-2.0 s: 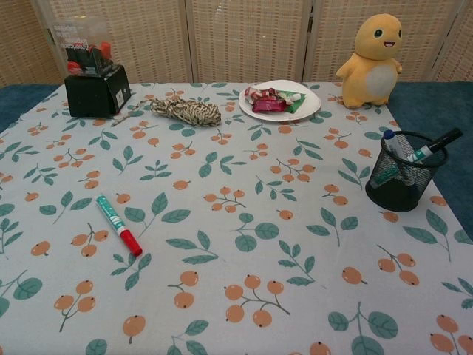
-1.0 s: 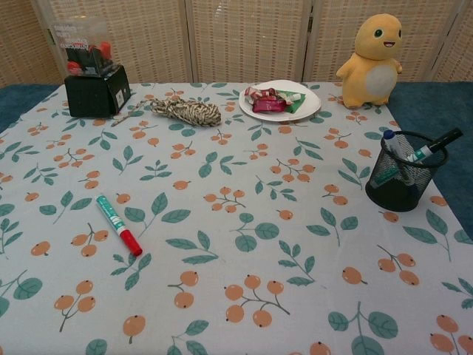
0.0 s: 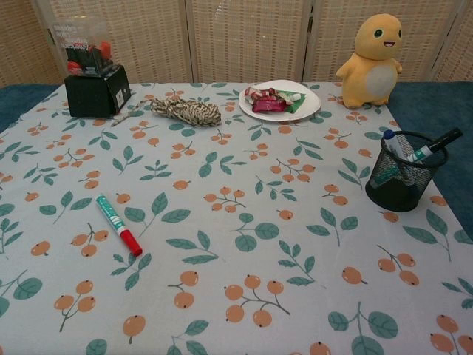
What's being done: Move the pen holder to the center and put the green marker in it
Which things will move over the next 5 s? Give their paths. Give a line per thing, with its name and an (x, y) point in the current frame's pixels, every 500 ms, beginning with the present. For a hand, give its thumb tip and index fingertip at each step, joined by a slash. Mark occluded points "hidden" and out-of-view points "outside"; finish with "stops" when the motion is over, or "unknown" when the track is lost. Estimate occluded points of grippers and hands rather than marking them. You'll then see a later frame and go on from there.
black mesh pen holder: (404, 171) (404, 171) (390, 165) (372, 157) (363, 152) (363, 138) (319, 135) (257, 149) (217, 162) (207, 173) (206, 175)
right robot hand: outside (451, 179)/(460, 128) (415, 172)/(424, 131) (388, 171)/(397, 135) (370, 168)/(377, 135) (371, 158)/(379, 123) (325, 154)/(330, 122) (263, 167)/(267, 132) (221, 180)/(227, 144) (209, 194)/(221, 136) (234, 186)/(244, 113)

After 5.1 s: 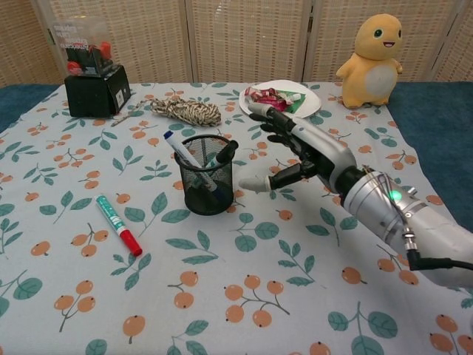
left robot hand: outside outside outside (0, 218)/(7, 158) (15, 213)/(27, 172) (27, 207)/(34, 179) (32, 204)/(39, 176) (41, 212)/(65, 177) (68, 206)/(79, 185) (85, 207)/(95, 193) (108, 227)/(120, 215)
right robot hand: (240, 183)/(249, 107) (415, 166)/(398, 61) outside outside outside outside outside outside outside outside outside

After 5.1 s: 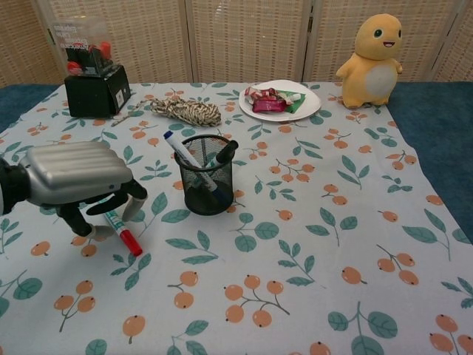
green marker with red cap: (119, 226) (119, 226) (119, 228) (118, 229) (98, 178) (71, 98) (124, 79) (172, 85) (214, 95) (212, 119) (219, 149)
left robot hand: (112, 231)/(126, 219) (116, 236)/(129, 226) (117, 242)/(130, 232) (119, 244)/(131, 234) (101, 190)/(108, 176) (78, 104)/(76, 83) (131, 74)/(125, 53) (181, 77)/(174, 59) (227, 84)/(219, 70) (219, 105)/(211, 83) (185, 116)/(184, 55)

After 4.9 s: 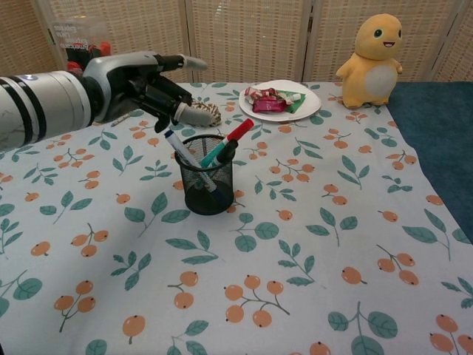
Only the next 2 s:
left robot hand: (211, 119)/(205, 66) (79, 103)/(98, 10) outside outside outside

